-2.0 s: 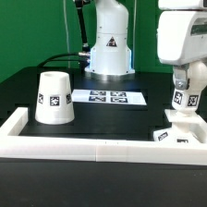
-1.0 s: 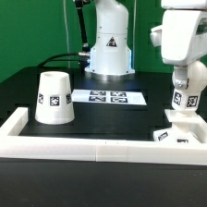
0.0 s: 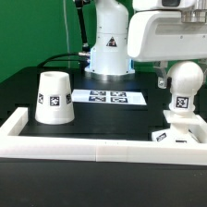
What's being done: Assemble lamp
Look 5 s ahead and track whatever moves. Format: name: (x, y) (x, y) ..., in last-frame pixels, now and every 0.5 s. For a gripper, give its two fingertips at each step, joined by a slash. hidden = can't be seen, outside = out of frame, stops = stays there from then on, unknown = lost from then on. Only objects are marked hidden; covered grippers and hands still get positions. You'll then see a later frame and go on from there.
white lamp bulb: (184, 87) (186, 87) (186, 87) (187, 87) (189, 88) (189, 88) (190, 88) (190, 88) (190, 88) (187, 88) (186, 88)
white lamp base: (179, 132) (182, 133) stops
gripper: (168, 86)/(195, 84) (167, 85)/(200, 85) (169, 84)/(203, 86) (176, 84)/(204, 89) (184, 83)/(202, 91) (181, 81)/outside (172, 80)/outside (170, 83)/outside (172, 85)/(205, 79) (178, 88)/(200, 81) (186, 89)/(191, 81)

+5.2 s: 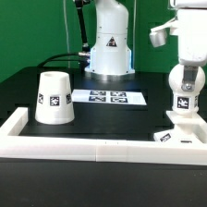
gripper: (188, 89)/(185, 81) (186, 90)/(178, 82) (184, 89)/(179, 83) (177, 89)/(187, 83) (173, 88)/(192, 84) (168, 87)/(198, 86) (166, 86)/(200, 87) (171, 85)/(204, 88) (180, 85)/(205, 92) (185, 85)/outside (176, 82)/outside

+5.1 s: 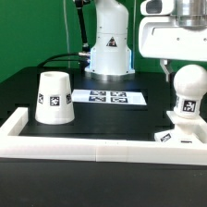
gripper: (175, 83)/outside (172, 85)/outside (171, 89)/(204, 83) (173, 90)/(196, 82) (189, 90)/(189, 81) (200, 91)/(190, 82) (197, 90)/(190, 82) (189, 89)/(195, 83) (181, 88)/(203, 85) (177, 87)/(205, 86) (172, 86)/(205, 88)

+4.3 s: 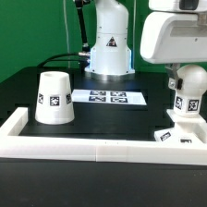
white lamp bulb: (190, 91) (190, 91) (189, 91) (189, 91) (189, 91) (190, 91) (192, 91) (188, 92) stops
gripper: (178, 88)/(205, 86) (173, 87)/(205, 88) (172, 85)/(205, 89) (174, 84)/(203, 90) (177, 84)/(198, 91) (183, 84)/(194, 92) (192, 84)/(192, 91) (194, 83)/(195, 93) (185, 84)/(201, 93) (175, 84)/outside (170, 86)/outside

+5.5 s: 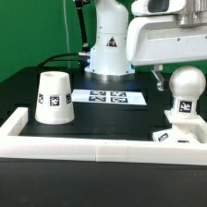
white lamp bulb: (186, 92) (185, 91) (185, 91) (185, 91) (183, 91) (180, 91) (183, 90) (184, 90) (183, 90) (181, 90) (180, 90)
white lamp base: (180, 132) (180, 132) (179, 132) (179, 132) (178, 133) (176, 132) (179, 131) (181, 131) (180, 131) (176, 132) (175, 132)
gripper: (168, 88)/(205, 84) (172, 89)/(201, 84) (181, 91)/(197, 84) (186, 92)/(189, 84) (185, 91)/(187, 85) (173, 90)/(191, 85) (170, 88)/(199, 86) (167, 86)/(201, 86) (166, 85)/(199, 89) (168, 83)/(193, 91) (166, 82)/(197, 92)

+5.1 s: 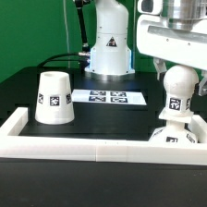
gripper: (166, 81)/(198, 91) (169, 65)/(203, 71) (131, 66)/(164, 69) (123, 70)/(156, 73) (93, 68)/(124, 70) (69, 68)/(99, 70) (56, 73)/(86, 76) (54, 77)/(84, 81) (56, 82)/(87, 86) (57, 84)/(88, 88) (61, 86)/(85, 89)

